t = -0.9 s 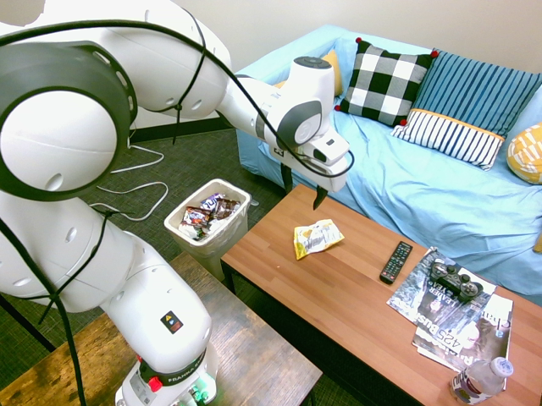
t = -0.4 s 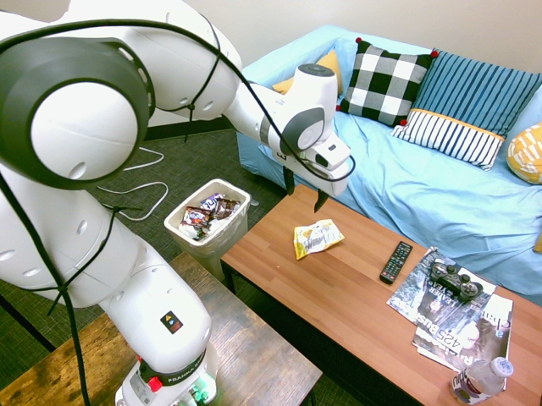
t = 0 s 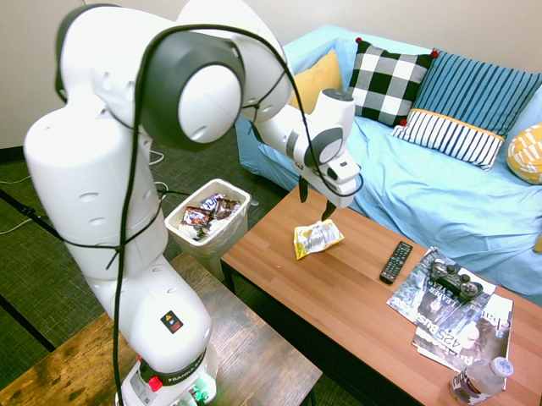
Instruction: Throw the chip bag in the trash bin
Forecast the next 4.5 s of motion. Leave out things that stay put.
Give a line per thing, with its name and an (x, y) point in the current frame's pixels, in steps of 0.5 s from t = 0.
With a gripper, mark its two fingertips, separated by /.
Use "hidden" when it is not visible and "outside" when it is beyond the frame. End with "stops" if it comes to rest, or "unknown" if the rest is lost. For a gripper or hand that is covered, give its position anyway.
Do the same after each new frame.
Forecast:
yellow and white chip bag: (318, 238) (318, 238) (318, 238) (319, 237) (321, 240) (319, 240) (307, 206) (246, 183) (211, 184) (202, 189)
gripper: (325, 218)/(307, 201) (327, 224)/(312, 208) (330, 235)/(316, 220) (331, 239)/(318, 224) (331, 238)/(320, 226) (327, 232)/(323, 229) (308, 193)/(307, 192) (243, 170)/(243, 170) (212, 172)/(212, 172) (205, 178)/(205, 178)

